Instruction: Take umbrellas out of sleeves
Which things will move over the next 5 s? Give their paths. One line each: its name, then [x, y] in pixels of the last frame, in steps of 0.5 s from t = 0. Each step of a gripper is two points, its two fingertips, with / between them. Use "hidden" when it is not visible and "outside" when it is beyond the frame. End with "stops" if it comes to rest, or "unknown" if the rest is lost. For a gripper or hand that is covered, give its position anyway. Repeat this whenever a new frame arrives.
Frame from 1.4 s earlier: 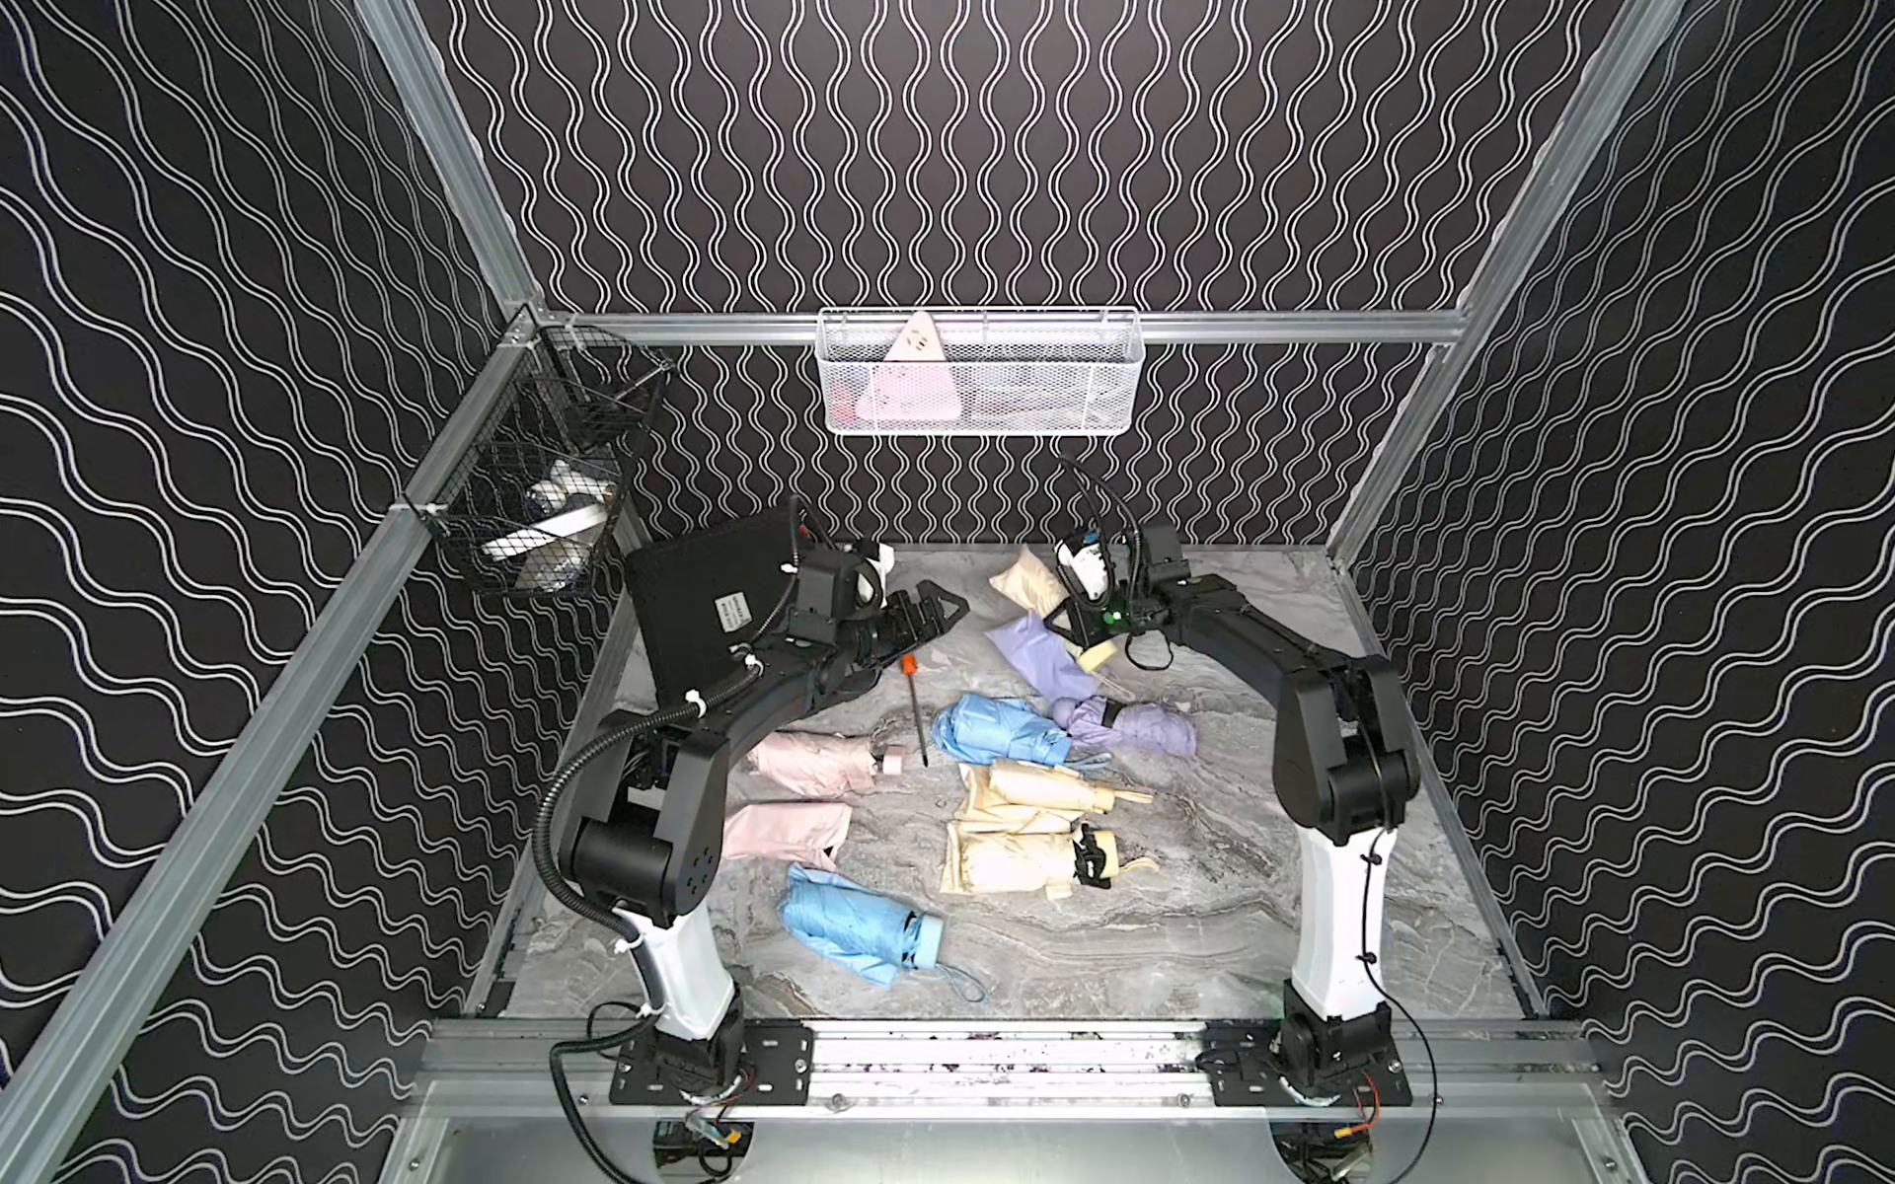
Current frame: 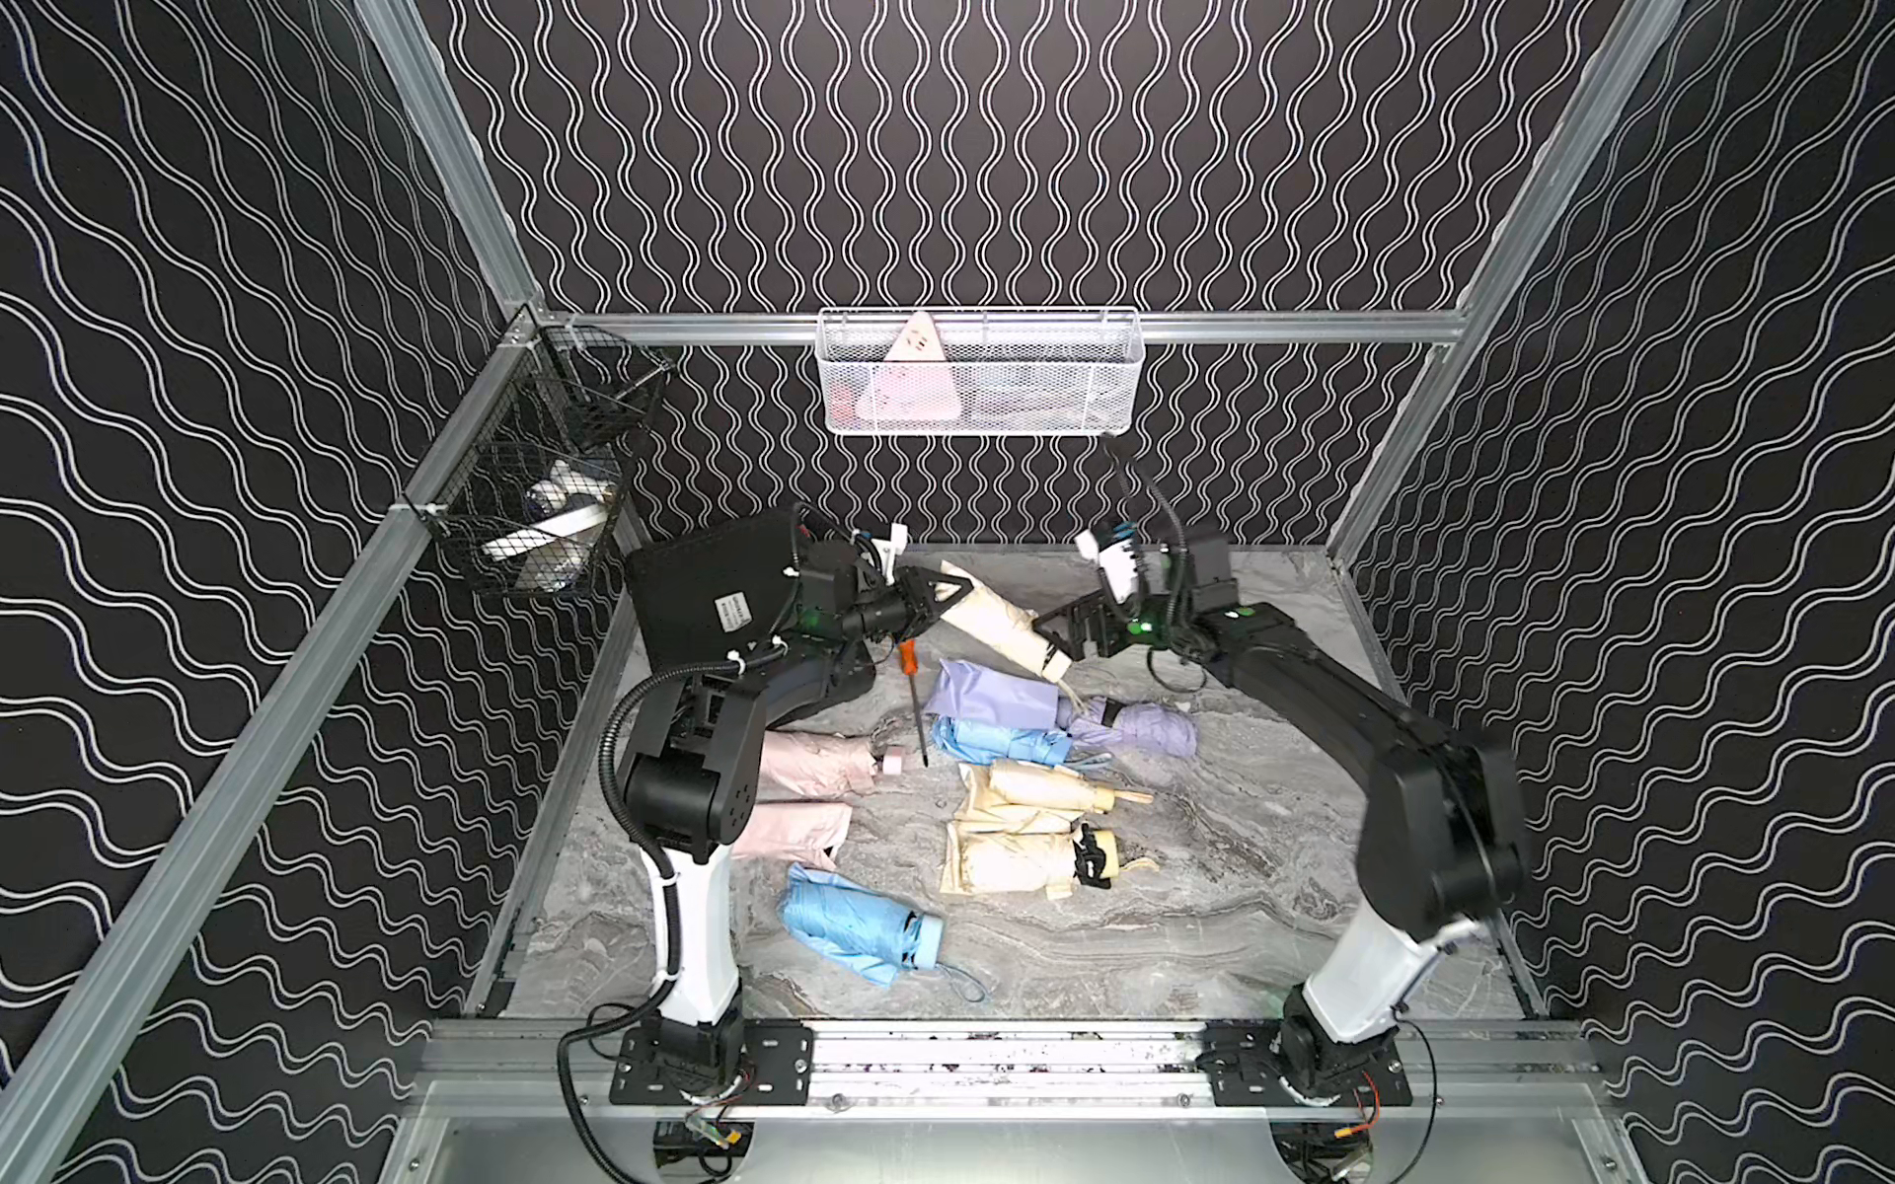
beige folded umbrella: [1007, 625] [1007, 625] [1013, 633] [1029, 645] [1042, 650] [1045, 656] [1046, 656] [1053, 658] [1093, 661] [1114, 650] [1096, 629]
beige umbrella sleeve: [992, 616] [990, 618] [993, 623] [1006, 630] [1020, 636] [1022, 644] [1023, 644] [1013, 642] [985, 640] [1001, 636] [1045, 630]
robot's left gripper: [964, 589]/[969, 582] [944, 575]/[946, 563] [961, 602]/[963, 590] [968, 614]/[971, 595] [940, 632]/[956, 599] [956, 632]/[964, 617] [962, 635]/[966, 628] [930, 632]/[931, 630] [877, 635]/[879, 633] [1018, 568]/[1019, 566] [989, 640]/[1006, 602]
robot's right gripper: [1036, 623]/[1083, 603] [1098, 636]/[1121, 647] [1063, 658]/[1078, 668] [1047, 667]/[1052, 670] [1082, 677]/[1087, 681] [1081, 683]/[1086, 687] [1081, 683]/[1087, 688] [1089, 696]/[1096, 699] [1147, 725]/[1158, 729] [1139, 630]/[1151, 637] [1098, 640]/[1108, 647]

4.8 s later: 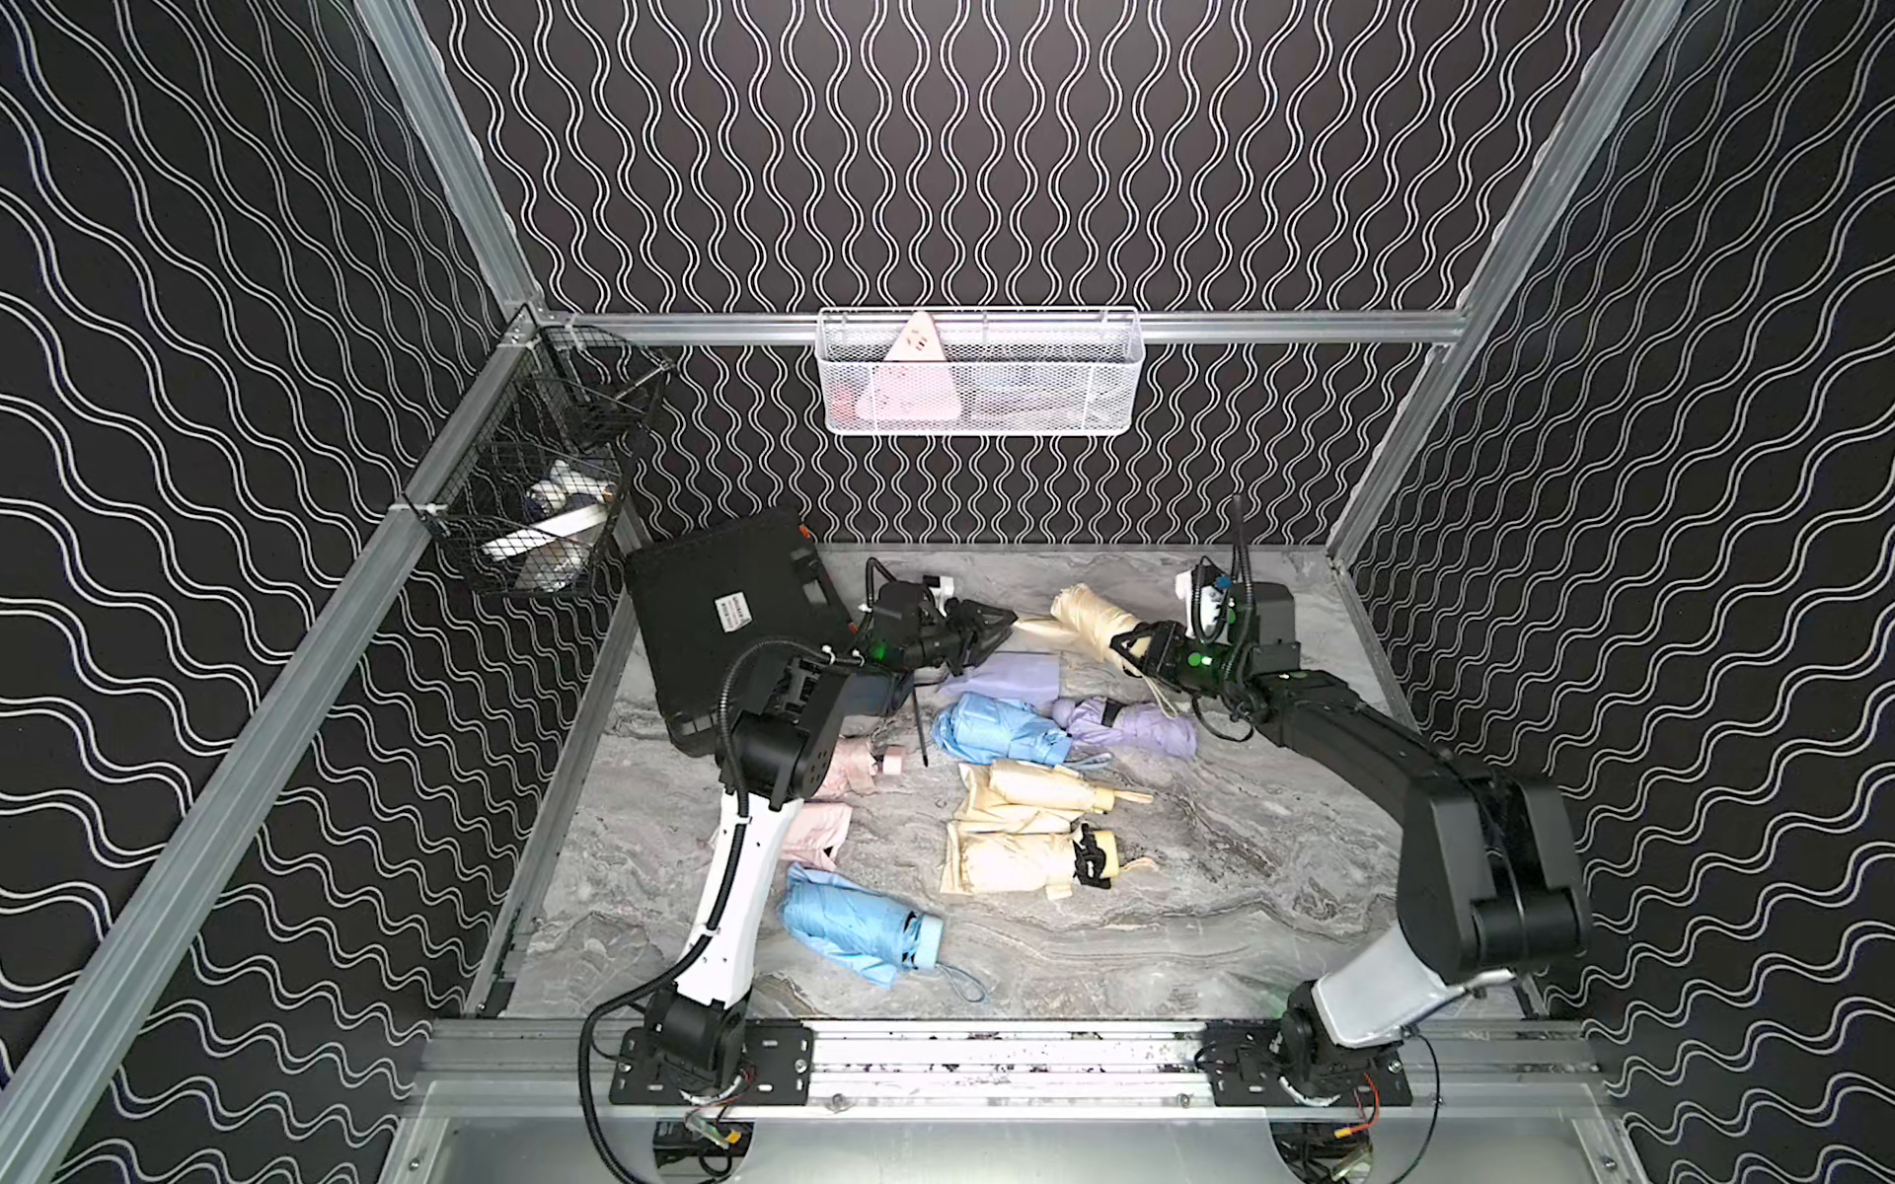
beige folded umbrella: [1110, 630] [1075, 628] stops
robot's left gripper: [1008, 628]/[1014, 611] [947, 631]/[977, 592] [899, 640]/[943, 609] [832, 674]/[894, 653] [784, 683]/[857, 661] [765, 727]/[844, 724] [756, 716]/[832, 722] [749, 716]/[820, 716] stops
robot's right gripper: [1115, 641]/[1126, 648] [1086, 634]/[1096, 641] [1074, 641]/[1085, 648] [1080, 631]/[1127, 643] [1148, 591]/[1209, 594] [1192, 700]/[1266, 702] [1200, 714]/[1268, 722] [1203, 700]/[1269, 710] [1195, 703]/[1259, 711] [1201, 714]/[1267, 721] [1210, 700]/[1276, 712]

